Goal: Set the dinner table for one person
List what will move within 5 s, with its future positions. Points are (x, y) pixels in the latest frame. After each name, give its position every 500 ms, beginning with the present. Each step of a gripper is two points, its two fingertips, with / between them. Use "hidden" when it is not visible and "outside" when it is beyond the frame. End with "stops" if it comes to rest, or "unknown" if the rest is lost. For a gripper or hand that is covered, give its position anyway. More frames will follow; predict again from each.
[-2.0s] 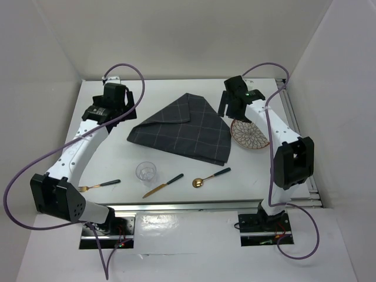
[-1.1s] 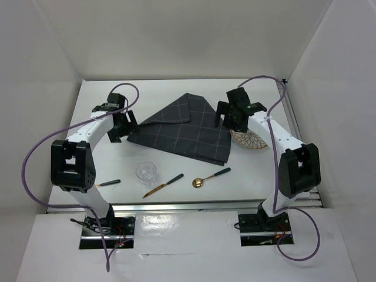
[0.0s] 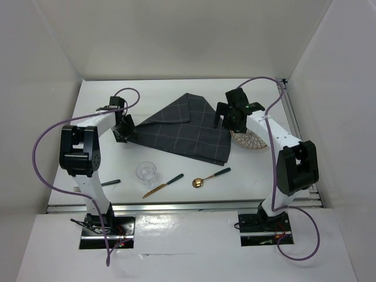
dark checked cloth placemat: (184, 130) (184, 130) (185, 130) (186, 129) (185, 129) (182, 118) (181, 76) (179, 102) (175, 93) (175, 97) (175, 122)
robot's left gripper: (126, 142)/(136, 137) (133, 137)/(133, 137) (133, 127)/(133, 127) (135, 126)/(135, 126) (137, 126)/(137, 126) (138, 111)/(138, 111) (119, 60)/(119, 60) (117, 75)/(117, 75) (119, 65)/(119, 65) (125, 99)/(125, 99) (114, 130)/(124, 119)
robot's right gripper: (216, 127)/(234, 131) (216, 128)/(234, 132) (219, 154)/(237, 159) (214, 157)/(227, 161) (214, 158)/(221, 160) (217, 131)/(217, 131) (238, 59)/(238, 59) (235, 72)/(235, 72) (223, 63)/(223, 63) (220, 89)/(220, 89) (214, 125)/(229, 128)

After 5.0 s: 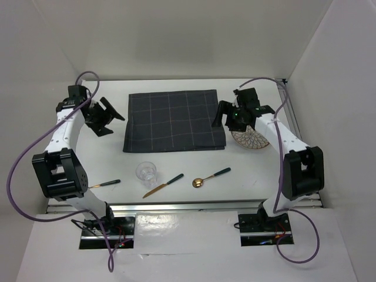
dark checked cloth placemat: (175, 122) (175, 122) (175, 123) (176, 126) (177, 129) (177, 132) (178, 134) stops
robot's left gripper: (113, 131)/(124, 119) (138, 134)/(138, 134) (138, 141)/(138, 141) (139, 145)/(139, 145) (139, 146)/(139, 146) (140, 150)/(140, 150) (140, 151)/(140, 151) (133, 142)/(140, 139) (126, 123)/(140, 117) stops
robot's right gripper: (213, 125)/(229, 129) (214, 131)/(214, 131) (215, 140)/(215, 140) (222, 148)/(222, 148) (224, 154)/(224, 154) (225, 156)/(225, 156) (227, 159)/(227, 159) (230, 138)/(241, 144) (252, 143)/(262, 158) (250, 143)/(255, 152) (256, 139)/(256, 139)

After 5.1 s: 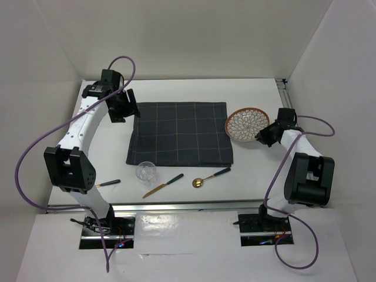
patterned plate with brown rim: (247, 125) (210, 102) (180, 129) stops
clear drinking glass: (146, 173) (146, 173) (146, 173) (146, 173) (146, 173) (146, 173) (147, 169) (152, 157) (212, 102) (212, 107) (210, 109)
robot's left gripper: (125, 121)/(139, 116) (123, 121)/(137, 116) (121, 120)/(135, 115) (121, 121)/(135, 116) (119, 119)/(134, 114) (102, 125)/(116, 118) (103, 129)/(117, 121) (104, 129)/(118, 121) (108, 140)/(123, 132) (108, 151)/(122, 141) (95, 164)/(107, 151)
robot's right gripper: (256, 137)/(257, 138) (224, 113)/(225, 113) (195, 135)/(196, 135) (196, 136)/(196, 136) (194, 125)/(208, 132) (149, 155)/(164, 149) (152, 163)/(156, 161) (158, 149)/(158, 148) (222, 100)/(222, 100) (221, 105)/(222, 105) (215, 104)/(226, 107)

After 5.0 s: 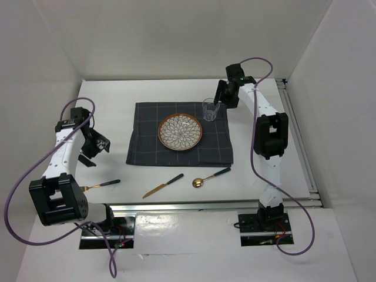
gold fork with dark handle: (98, 186) (98, 186) (98, 186) (95, 171) (129, 129) (142, 131) (142, 134) stops
robot's left gripper: (95, 165)/(107, 151) (109, 189)/(118, 175) (112, 187)/(117, 175) (111, 178)/(111, 178) (134, 140)/(134, 140) (144, 147)/(144, 147) (139, 149)/(148, 149) (134, 135)/(147, 135) (124, 132)/(137, 130) stops
robot's right gripper: (215, 104)/(226, 107) (212, 99)/(228, 104) (215, 97)/(231, 102) (216, 100)/(231, 104) (221, 109)/(238, 113) (222, 125)/(239, 129) (192, 157)/(207, 150) (180, 183)/(186, 167) (173, 182)/(176, 166) (173, 182)/(174, 171) (173, 183)/(174, 176)

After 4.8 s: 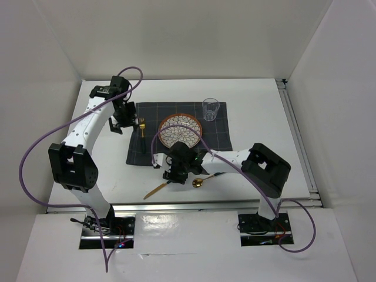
gold knife with dark handle: (163, 186) (163, 184) (162, 183) (163, 182) (163, 178) (181, 153) (201, 143) (211, 139) stops
robot's right gripper: (173, 182)/(174, 174) (173, 184)/(174, 177) (171, 187)/(172, 177) (171, 184)/(171, 181) (172, 182)/(172, 179) (188, 161)/(190, 159) (208, 142)/(211, 142) (210, 145)/(212, 145) (205, 146)/(216, 146) (213, 145)/(224, 146) (209, 166)/(218, 162)

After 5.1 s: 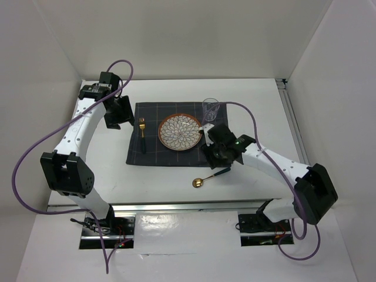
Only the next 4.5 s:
gold spoon with dark handle: (211, 177) (211, 177) (210, 176) (210, 173) (210, 159) (211, 144) (216, 140) (218, 141) stops
robot's right gripper: (208, 165)/(217, 159) (216, 176)/(219, 166) (216, 177)/(218, 170) (216, 175)/(216, 173) (214, 164)/(215, 161) (211, 148)/(213, 147) (220, 142)/(223, 142) (218, 144)/(224, 144) (227, 123)/(246, 126) (249, 120)/(267, 130)

